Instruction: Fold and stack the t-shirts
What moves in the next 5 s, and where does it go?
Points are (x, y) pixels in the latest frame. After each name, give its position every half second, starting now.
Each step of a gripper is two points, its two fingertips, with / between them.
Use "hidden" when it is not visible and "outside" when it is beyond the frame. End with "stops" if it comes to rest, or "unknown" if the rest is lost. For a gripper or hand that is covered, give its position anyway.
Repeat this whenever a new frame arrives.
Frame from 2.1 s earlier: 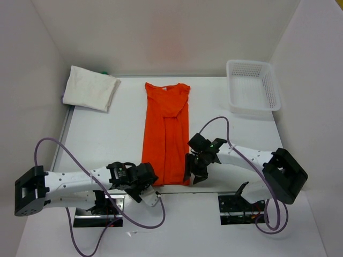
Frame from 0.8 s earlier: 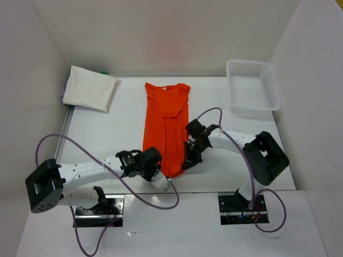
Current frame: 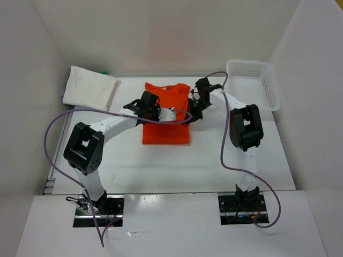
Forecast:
orange t-shirt: (167, 114) (167, 114) (167, 114) (167, 114) (167, 114) (168, 108) (168, 108) (168, 108) (167, 108) (168, 124) (169, 144)
robot's left gripper: (150, 116)/(150, 116) (153, 113)/(153, 115) (144, 94)/(147, 104) (133, 99)/(137, 109) (133, 113)/(137, 122) (150, 132)/(151, 144) (152, 135)/(152, 148) (148, 130)/(149, 139) (150, 138)/(151, 139) (149, 152)/(149, 152) (141, 172)/(141, 172)
robot's right gripper: (183, 124)/(183, 124) (178, 120)/(183, 122) (189, 109)/(191, 110) (177, 133)/(177, 133) (177, 116)/(177, 116) (176, 96)/(178, 97) (193, 127)/(204, 129) (186, 128)/(197, 132) (188, 132)/(188, 132) (189, 145)/(189, 145) (182, 176)/(182, 176)

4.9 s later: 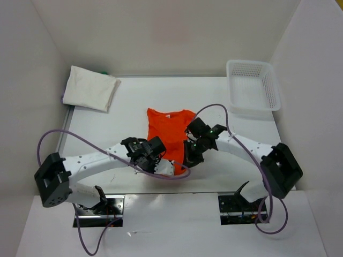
orange t-shirt: (169, 141) (168, 152) (168, 147) (170, 145) (170, 143) (170, 143) (169, 143) (168, 142) (168, 142) (163, 136) (151, 123)
robot's left gripper: (143, 169)/(143, 169) (142, 164)/(142, 164) (147, 126)/(147, 126) (152, 124)/(152, 124) (143, 121)/(146, 125) (160, 119)/(163, 123) (146, 121)/(150, 124) (140, 111)/(150, 117) (141, 143)/(150, 148) (152, 144)/(156, 145) (151, 141)/(151, 141)
robot's right gripper: (183, 169)/(183, 169) (182, 170)/(182, 170) (188, 141)/(188, 141) (188, 136)/(192, 138) (193, 120)/(195, 120) (185, 133)/(185, 133) (191, 129)/(191, 129) (194, 127)/(194, 127) (198, 124)/(198, 124) (203, 123)/(204, 123) (211, 121)/(211, 121)

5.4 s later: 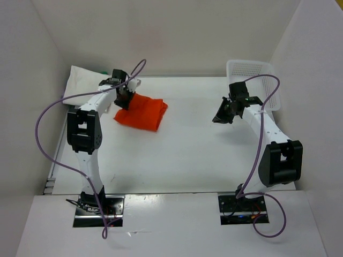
orange t-shirt: (141, 112) (129, 107) (117, 101) (105, 96) (93, 91) (90, 90) (89, 90) (90, 92) stops
robot's left gripper: (128, 109)/(128, 109) (111, 91)/(111, 91) (86, 84)/(86, 84) (74, 82)/(74, 82) (54, 86)/(68, 90) (72, 73)/(85, 78) (94, 80)/(105, 86) (107, 90)/(117, 97) (89, 75)/(103, 84) (91, 81)/(104, 91) (83, 87)/(92, 94)
robot's right gripper: (214, 121)/(214, 121) (214, 121)/(214, 121) (216, 124)/(216, 124) (215, 125)/(215, 125) (214, 125)/(214, 125) (212, 125)/(212, 125) (213, 127)/(213, 128) (211, 129)/(211, 129) (211, 129)/(212, 129) (211, 136)/(212, 136) (211, 138)/(212, 138)

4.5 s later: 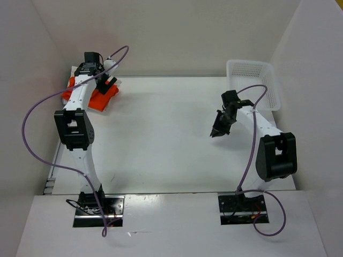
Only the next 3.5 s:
robot's left gripper: (91, 81)/(104, 91) (83, 87)/(92, 94) (80, 82)/(80, 83) (73, 68)/(80, 73) (60, 63)/(77, 69) (90, 17)/(110, 36) (184, 113)/(185, 132) (179, 165)/(175, 184)
robot's right gripper: (211, 136)/(212, 136) (211, 138)/(212, 138) (209, 138)/(210, 138) (208, 136)/(209, 136) (207, 133)/(208, 133) (207, 123)/(220, 128) (218, 139)/(235, 146) (218, 143)/(235, 150)

